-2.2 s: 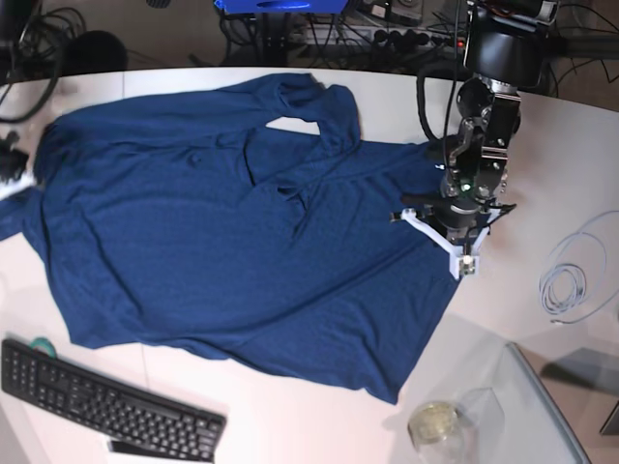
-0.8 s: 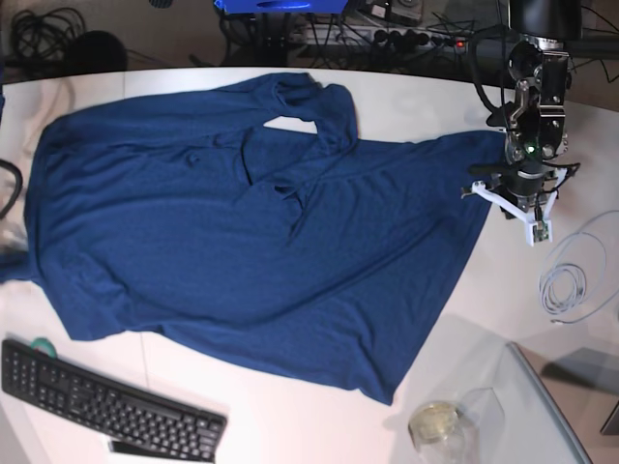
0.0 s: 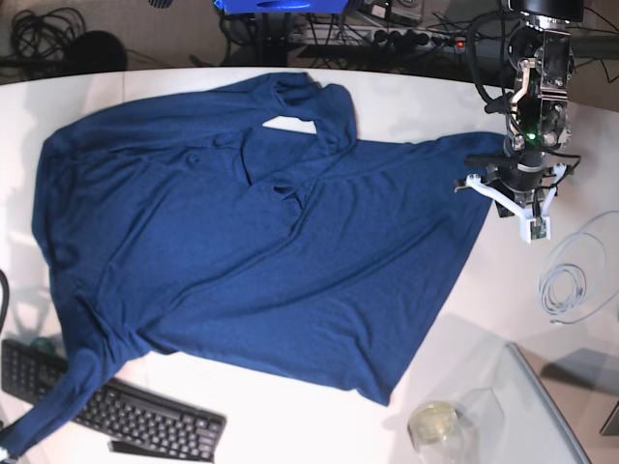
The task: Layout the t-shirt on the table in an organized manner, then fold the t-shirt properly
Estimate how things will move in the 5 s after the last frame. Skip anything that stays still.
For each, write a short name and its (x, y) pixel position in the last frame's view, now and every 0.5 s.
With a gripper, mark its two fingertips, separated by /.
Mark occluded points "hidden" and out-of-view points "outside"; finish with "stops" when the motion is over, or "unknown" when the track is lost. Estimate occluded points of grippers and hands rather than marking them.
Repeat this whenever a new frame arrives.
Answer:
blue long-sleeved t-shirt: (248, 235) (248, 235) (248, 235) (246, 240) (245, 240) (243, 240) (238, 239) (233, 237) (226, 233) stops
robot's left gripper: (502, 212)/(502, 212) (500, 209)/(500, 209) (499, 203)/(499, 203) (495, 216)/(495, 216) (457, 228)/(457, 228) (476, 200)/(476, 200) (479, 213)/(479, 213) (479, 181)/(479, 181) (479, 174)/(479, 174) (471, 211)/(471, 211) (443, 205)/(443, 205)
robot's right gripper: outside outside outside (90, 378)/(80, 378) (56, 280)/(56, 280) (17, 253)/(17, 252) (28, 217)/(28, 217) (37, 152)/(37, 152) (15, 137)/(14, 137) outside (8, 204)/(8, 204)

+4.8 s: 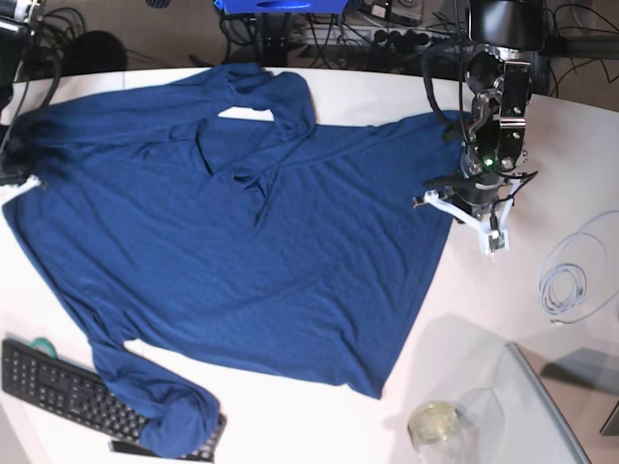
robot's left gripper: (456, 218)/(456, 218) (442, 217)/(442, 217) (471, 172)/(471, 172) (481, 150)/(481, 150) (482, 152)/(482, 152) (482, 151)/(482, 151) (482, 152)/(482, 152) (482, 153)/(482, 153) (482, 154)/(482, 154) (448, 145)/(448, 145) (461, 106)/(449, 117)
robot's right gripper: (15, 189)/(15, 189) (7, 211)/(7, 211) (12, 175)/(12, 175) (44, 142)/(20, 121) (66, 124)/(43, 105) (65, 120)/(50, 107) (66, 121)/(66, 121) (37, 95)/(36, 95) (35, 85)/(35, 84) (36, 91)/(36, 90) (36, 92)/(35, 91)

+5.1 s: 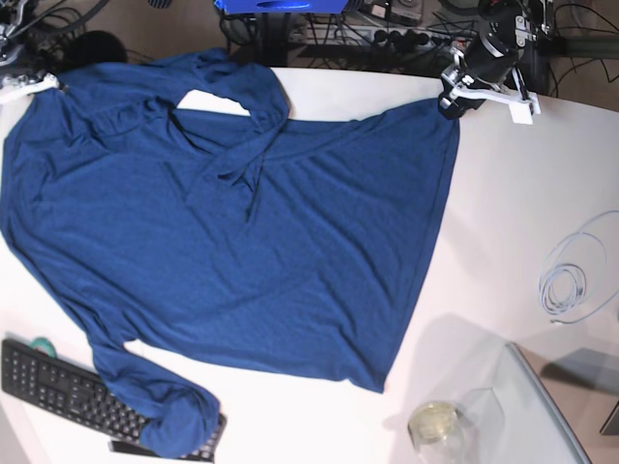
robot's left gripper: (453, 108)/(446, 114) (464, 108)/(447, 123) (461, 109)/(445, 123) (463, 136)/(462, 136) (463, 125)/(463, 126) (482, 166)/(482, 166) (477, 169)/(476, 169) (478, 166)/(477, 167) (478, 164)/(477, 164) (477, 163)/(477, 164) (482, 154)/(482, 155)
robot's right gripper: (36, 92)/(35, 91) (36, 91)/(36, 90) (36, 91)/(36, 90) (34, 94)/(34, 93) (27, 91)/(26, 91) outside (28, 114)/(12, 106) (71, 132)/(47, 119) (84, 130)/(63, 117) (62, 86)/(62, 86) (77, 57)/(77, 57)

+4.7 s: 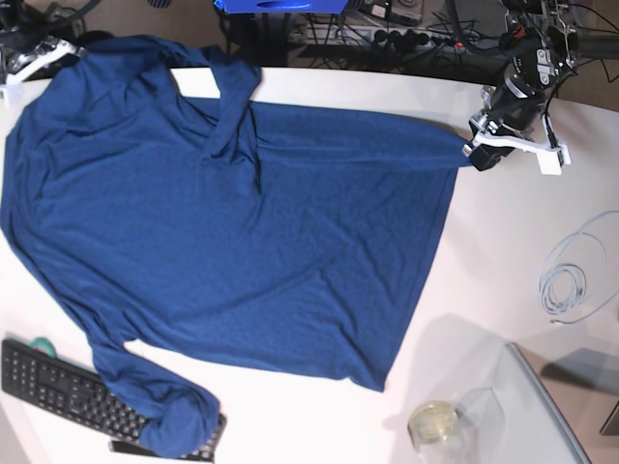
blue long-sleeved t-shirt: (216, 222) (221, 216) (224, 212) (224, 212) (224, 212) (224, 214) (224, 218) (224, 223) stops
robot's left gripper: (478, 164)/(477, 164) (486, 146)/(485, 146) (492, 118)/(491, 118) (494, 104)/(478, 109) (548, 105)/(501, 128) (443, 222)/(443, 222) (419, 234)/(419, 234) (417, 273)/(417, 273) (462, 288)/(462, 288) (578, 138)/(578, 138) (593, 90)/(593, 90)
robot's right gripper: (71, 65)/(70, 64) (84, 50)/(83, 49) (77, 67)/(77, 67) (77, 65)/(77, 65) (68, 76)/(51, 66) (19, 167)/(18, 166) (39, 218)/(39, 218) (33, 264)/(32, 264) (12, 297)/(6, 295) (218, 171)/(179, 181) (242, 157)/(197, 165)

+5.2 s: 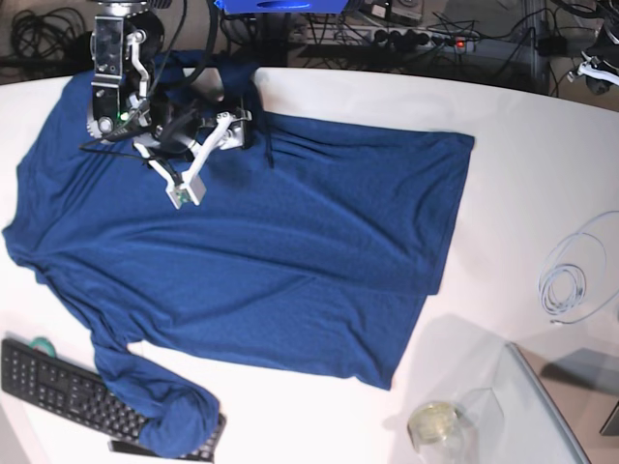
blue long-sleeved t-shirt: (226, 225) (226, 225) (226, 226) (228, 232) (228, 235) stops
robot's left gripper: (593, 90)/(593, 90) (590, 89)/(590, 89) (582, 85)/(582, 85) (582, 84)/(582, 84) (581, 87)/(581, 87) (580, 87)/(580, 87) (581, 87)/(580, 87) (580, 86)/(580, 86) (562, 90)/(562, 90) (522, 109)/(504, 114) (485, 130)/(458, 142)
robot's right gripper: (245, 151)/(201, 158) (215, 151)/(213, 151) (156, 219)/(154, 219) (129, 341)/(128, 341) (185, 366)/(183, 367) (288, 351)/(287, 352) (309, 374)/(308, 375) (336, 354)/(335, 355) (371, 327)/(319, 352) (166, 265)/(114, 251) (77, 172)/(32, 159)

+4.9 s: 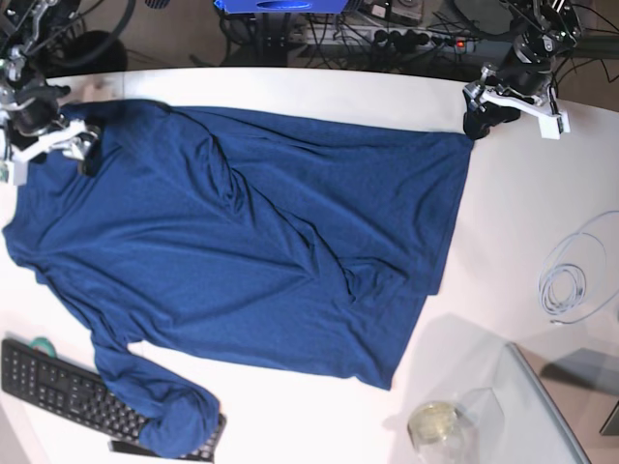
blue long-sleeved t-shirt: (229, 240) (229, 240) (230, 238) (232, 235) (232, 232) (227, 223) (229, 214) (231, 208) (231, 213) (228, 218) (224, 224)
robot's left gripper: (498, 123)/(470, 136) (475, 146)/(452, 163) (469, 145)/(468, 146) (479, 152)/(478, 153) (485, 146)/(483, 147) (494, 148)/(492, 149) (493, 120)/(491, 120) (501, 115)/(499, 115) (504, 128)/(503, 129) (480, 164)/(479, 165) (474, 172)/(472, 172)
robot's right gripper: (86, 180)/(41, 166) (46, 131)/(17, 106) (54, 140)/(32, 112) (75, 136)/(57, 114) (77, 112)/(77, 111) (37, 107)/(36, 106) (30, 99)/(29, 99) (28, 97)/(27, 97) (25, 127)/(25, 126) (52, 152)/(52, 151) (40, 154)/(39, 153)

